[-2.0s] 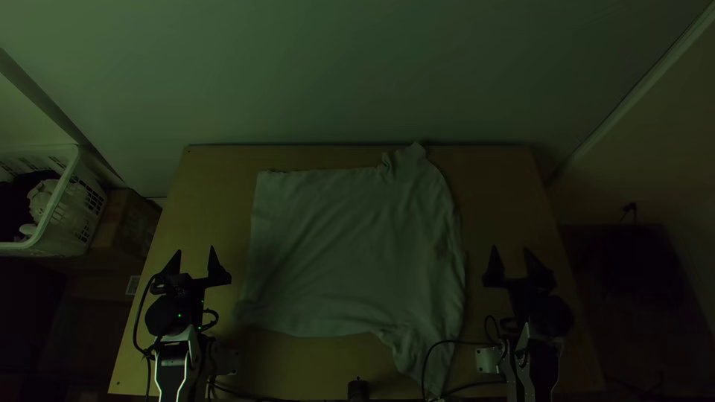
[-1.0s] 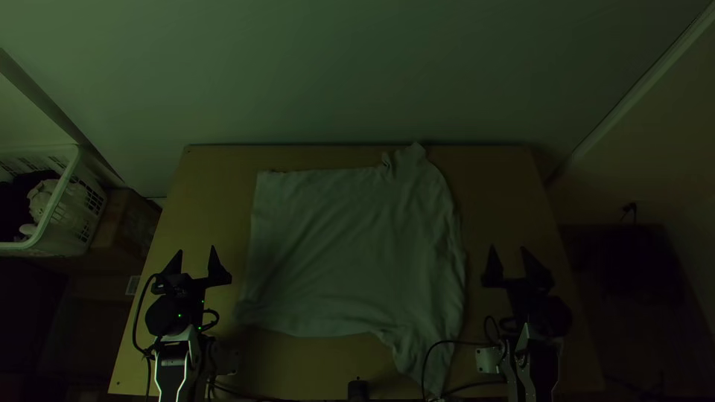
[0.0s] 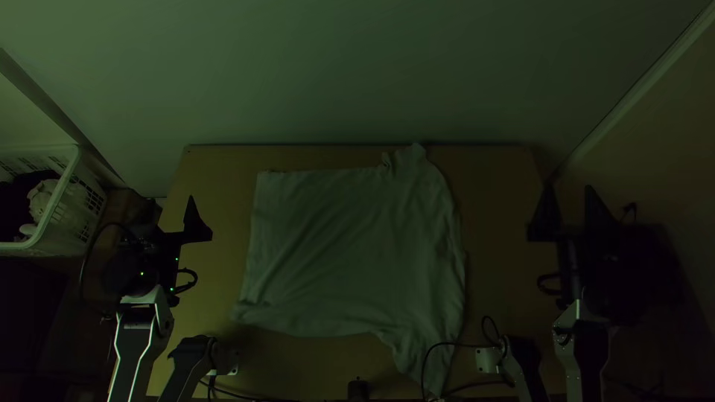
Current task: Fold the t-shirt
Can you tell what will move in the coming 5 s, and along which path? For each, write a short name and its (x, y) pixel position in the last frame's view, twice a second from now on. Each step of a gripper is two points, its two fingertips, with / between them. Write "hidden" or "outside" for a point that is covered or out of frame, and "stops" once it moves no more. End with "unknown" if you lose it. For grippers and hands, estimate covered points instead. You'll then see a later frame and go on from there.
robot's left gripper: (156, 196)/(199, 193) (170, 155)/(211, 155) (198, 150)/(232, 147) (218, 151)/(248, 147) (231, 166)/(258, 162) (243, 174)/(269, 171) (248, 176)/(273, 173) (249, 174)/(274, 172) (249, 174)/(275, 172) (246, 168)/(272, 166) (237, 167)/(264, 164)
robot's right gripper: (545, 179)/(588, 182) (531, 118)/(572, 121) (482, 110)/(515, 116) (443, 136)/(470, 144) (436, 141)/(460, 152) (426, 155)/(450, 165) (427, 157)/(451, 166) (426, 165)/(449, 173) (423, 164)/(446, 171) (425, 163)/(448, 171) (430, 158)/(454, 166)

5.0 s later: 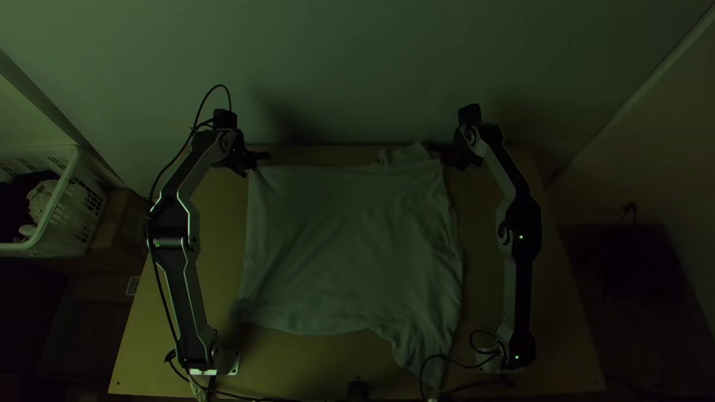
light grey t-shirt: (359, 254) (359, 252) (359, 256) (359, 262) (359, 268) stops
robot's left gripper: (237, 167)/(264, 164) (239, 163)/(266, 160) (234, 173)/(262, 171) (228, 187)/(257, 185) (226, 198)/(255, 197) (228, 217)/(256, 217) (232, 223)/(258, 223) (224, 215)/(251, 214) (210, 234)/(239, 238) (206, 272)/(234, 283) (207, 305)/(232, 321)
robot's right gripper: (430, 158)/(454, 166) (435, 156)/(460, 163) (438, 165)/(464, 171) (441, 176)/(468, 181) (440, 198)/(468, 201) (443, 217)/(471, 220) (440, 231)/(467, 232) (445, 229)/(475, 229) (448, 264)/(480, 263) (453, 297)/(486, 294) (449, 316)/(482, 310)

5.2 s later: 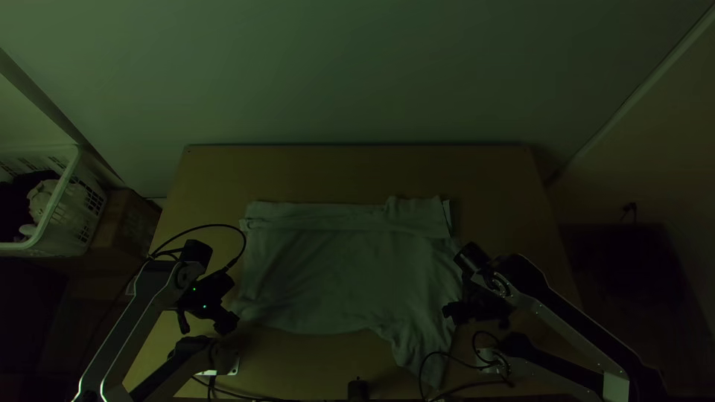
light grey t-shirt: (359, 272) (359, 272) (360, 272) (360, 270) (360, 266) (358, 258) (354, 246) (352, 239) (351, 233) stops
robot's left gripper: (212, 311)/(234, 330) (221, 312)/(242, 330) (233, 305)/(252, 325) (229, 304)/(249, 323) (227, 293)/(247, 311) (222, 275)/(245, 290) (224, 248)/(246, 262) (226, 231)/(248, 243) (232, 207)/(255, 217) (243, 203)/(264, 211) (236, 202)/(257, 207)
robot's right gripper: (447, 322)/(480, 316) (445, 331)/(477, 325) (435, 338)/(466, 332) (428, 340)/(458, 333) (429, 331)/(458, 325) (435, 308)/(465, 306) (431, 269)/(461, 269) (426, 237)/(454, 239) (423, 212)/(450, 215) (421, 206)/(447, 209) (433, 202)/(460, 206)

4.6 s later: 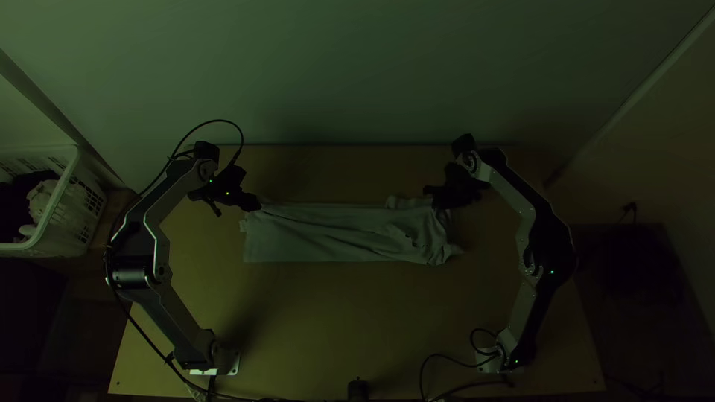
light grey t-shirt: (351, 232) (351, 232) (351, 232) (351, 232) (352, 232) (348, 231) (304, 231) (263, 230) (272, 222) (290, 219) (309, 224)
robot's left gripper: (244, 203)/(265, 211) (232, 201)/(253, 205) (228, 222)/(245, 219) (240, 230)/(254, 225) (269, 225)/(284, 224) (267, 224)/(286, 223) (207, 231)/(230, 228) (167, 215)/(196, 214) (194, 191)/(226, 197) (240, 179)/(273, 189) (290, 194)/(319, 208)
robot's right gripper: (423, 206)/(448, 208) (436, 198)/(464, 201) (452, 184)/(481, 191) (457, 177)/(486, 187) (454, 177)/(484, 187) (452, 185)/(481, 195) (452, 184)/(480, 193) (458, 187)/(485, 196) (465, 190)/(493, 200) (465, 194)/(493, 204) (467, 196)/(495, 207)

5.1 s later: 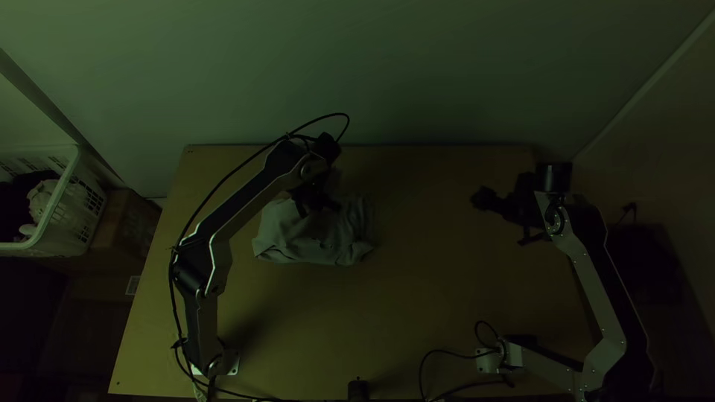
light grey t-shirt: (312, 227) (323, 232) stops
robot's left gripper: (298, 199)/(326, 214) (337, 216)/(362, 234) (344, 201)/(371, 219) (295, 154)/(328, 166) (209, 142)/(248, 147) (154, 165)/(199, 164) (149, 217)/(194, 213) (162, 238)/(203, 234) (176, 243)/(214, 238) stops
robot's right gripper: (468, 196)/(495, 207) (467, 200)/(495, 212) (457, 203)/(483, 213) (465, 172)/(492, 179) (511, 136)/(545, 141) (541, 146)/(583, 148) (529, 196)/(571, 194) (513, 213)/(553, 210) (495, 235)/(531, 232) (490, 240)/(522, 242) (490, 240)/(522, 242)

